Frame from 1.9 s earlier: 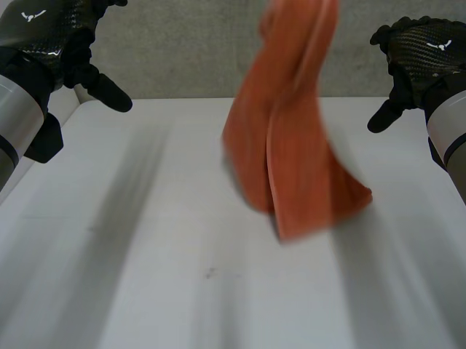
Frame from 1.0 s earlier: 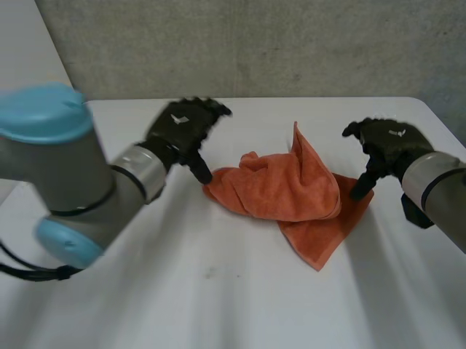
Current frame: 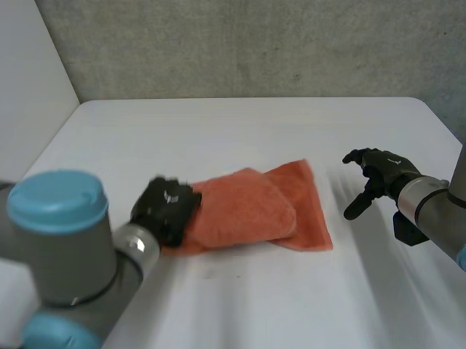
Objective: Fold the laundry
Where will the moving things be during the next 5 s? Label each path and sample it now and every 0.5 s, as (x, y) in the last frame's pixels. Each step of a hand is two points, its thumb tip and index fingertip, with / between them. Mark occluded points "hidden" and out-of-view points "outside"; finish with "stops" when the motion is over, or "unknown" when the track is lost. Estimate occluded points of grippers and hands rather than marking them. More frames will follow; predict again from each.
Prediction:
orange towel: (246, 212) (239, 224) (237, 228) (224, 212) (211, 193) (212, 169) (219, 139) (226, 108) (227, 160) (226, 205) (224, 207)
left hand: (179, 240)/(198, 198) (229, 208)/(259, 157) (242, 204)/(272, 156) (228, 177)/(250, 138) (208, 155)/(229, 112) (182, 130)/(202, 88) (155, 90)/(170, 57) (128, 50)/(138, 25) (138, 170)/(149, 133) (138, 250)/(151, 202) (114, 250)/(129, 205)
right hand: (348, 215)/(345, 161) (347, 224)/(342, 170) (347, 231)/(340, 177) (347, 232)/(339, 177) (314, 217)/(303, 159) (307, 174)/(295, 121) (332, 117)/(323, 76) (357, 59)/(350, 31) (355, 138)/(347, 113) (351, 208)/(342, 184) (353, 211)/(344, 186)

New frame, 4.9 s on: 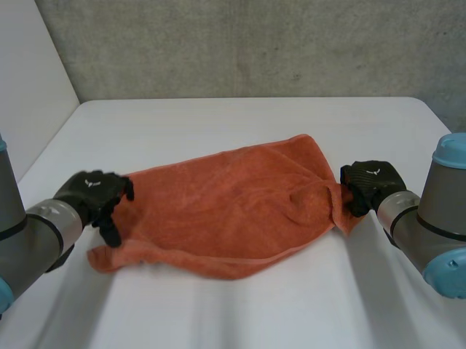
orange towel: (224, 207) (224, 207) (262, 211) (248, 182) (248, 184) (253, 187) (260, 189) (258, 188) (256, 188) (254, 199) (251, 211)
left hand: (116, 244)/(130, 198) (109, 276)/(122, 236) (82, 217)/(92, 189) (82, 140)/(92, 116) (94, 172)/(98, 153) (97, 187)/(99, 169) (87, 180)/(89, 162) (79, 176)/(80, 160) (79, 167)/(79, 151) (79, 207)/(84, 189) (80, 246)/(89, 227)
right hand: (353, 211)/(344, 186) (355, 213)/(344, 188) (428, 236)/(399, 202) (422, 135)/(406, 113) (395, 176)/(383, 155) (390, 205)/(379, 175) (399, 234)/(384, 189) (381, 262)/(365, 226) (368, 255)/(358, 230) (394, 259)/(377, 233) (420, 262)/(397, 236)

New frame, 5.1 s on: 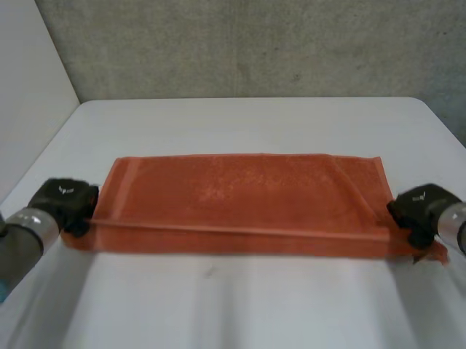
orange towel: (251, 207) (253, 182) (256, 184) (275, 184) (293, 185) (251, 191) (249, 192) (248, 192) (248, 192) (234, 190) (213, 195)
left hand: (84, 230)/(92, 211) (120, 158)/(125, 140) (135, 162)/(146, 105) (132, 172)/(143, 112) (129, 181)/(139, 119) (129, 186)/(139, 122) (137, 190)/(149, 127) (139, 193)/(152, 130) (141, 193)/(153, 130) (142, 182)/(149, 114) (133, 177)/(135, 108)
right hand: (417, 242)/(397, 220) (376, 167)/(366, 145) (384, 151)/(383, 96) (363, 143)/(354, 97) (341, 134)/(325, 98) (234, 204)/(205, 172) (321, 218)/(308, 191) (285, 194)/(277, 159) (315, 212)/(309, 184) (312, 169)/(306, 145) (188, 231)/(164, 185)

